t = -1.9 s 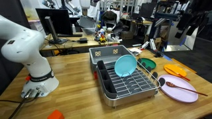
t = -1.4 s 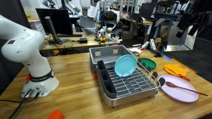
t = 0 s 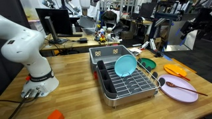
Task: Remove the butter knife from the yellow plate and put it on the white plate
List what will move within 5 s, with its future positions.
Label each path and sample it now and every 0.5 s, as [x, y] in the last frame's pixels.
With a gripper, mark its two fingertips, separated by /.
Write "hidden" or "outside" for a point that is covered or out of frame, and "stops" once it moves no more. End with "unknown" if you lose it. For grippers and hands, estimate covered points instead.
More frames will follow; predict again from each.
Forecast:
gripper: [197, 39]/[182, 39] [202, 50]/[188, 51] [200, 51]/[186, 52] [196, 51]/[184, 53] [191, 59]/[183, 62] [191, 64]/[185, 68] [190, 64]/[184, 68] [186, 69]/[181, 73] [183, 70]/[179, 74] [182, 70]/[178, 75] [182, 71]/[177, 75]

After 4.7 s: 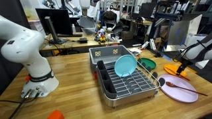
butter knife with red handle: [178, 74] [178, 74] [177, 73] [177, 73] [179, 73] [182, 73] [185, 72] [190, 75] [190, 80] [190, 82] [190, 88]
yellow plate: [175, 70] [175, 70] [173, 68] [171, 68] [171, 68] [171, 69] stops
gripper: [182, 71]/[178, 75] [181, 71]/[177, 75] [180, 73]/[178, 75] [180, 73]/[178, 75] [180, 74]/[179, 75] [181, 75]/[180, 75] [185, 73]/[184, 74] [189, 75]/[189, 76] [191, 81]/[190, 82] [189, 85]/[188, 85] [190, 88]/[189, 89]

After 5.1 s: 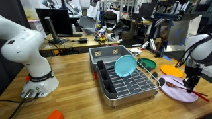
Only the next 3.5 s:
butter knife with red handle: [190, 90] [190, 95] [188, 98] [183, 95] stops
gripper: [191, 91]/[189, 92] [189, 97]/[188, 97] [187, 99]/[186, 100] [183, 95]/[181, 96] [185, 95]/[182, 98] [186, 90]/[180, 95] [183, 81]/[177, 85] [183, 81]/[177, 85]

